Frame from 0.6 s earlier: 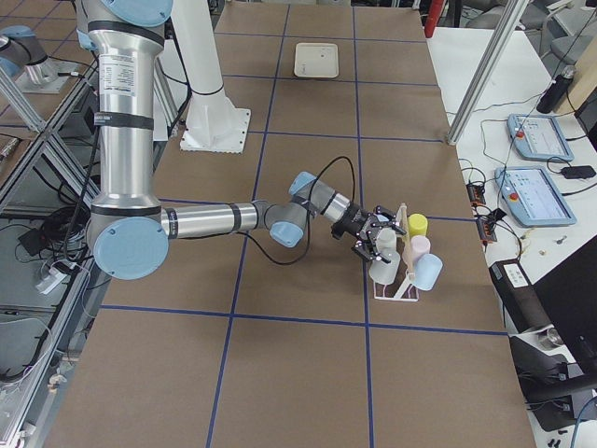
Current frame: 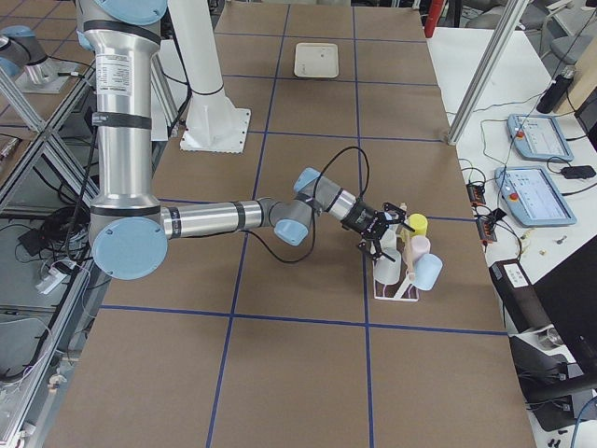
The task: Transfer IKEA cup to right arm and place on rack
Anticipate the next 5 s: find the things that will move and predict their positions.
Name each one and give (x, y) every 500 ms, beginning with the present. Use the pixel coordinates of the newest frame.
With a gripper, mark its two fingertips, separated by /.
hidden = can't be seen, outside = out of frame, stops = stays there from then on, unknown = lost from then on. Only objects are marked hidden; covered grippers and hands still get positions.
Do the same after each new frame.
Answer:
robot's left gripper: outside/(336, 0) outside/(336, 0) outside/(336, 0) outside outside/(335, 1) outside outside outside outside outside outside
robot's right gripper: (396, 261)/(414, 234) (394, 281)/(420, 259) (379, 305)/(413, 297) (347, 312)/(371, 331) (313, 300)/(321, 333) (283, 292)/(280, 326) (275, 293)/(269, 327) stops

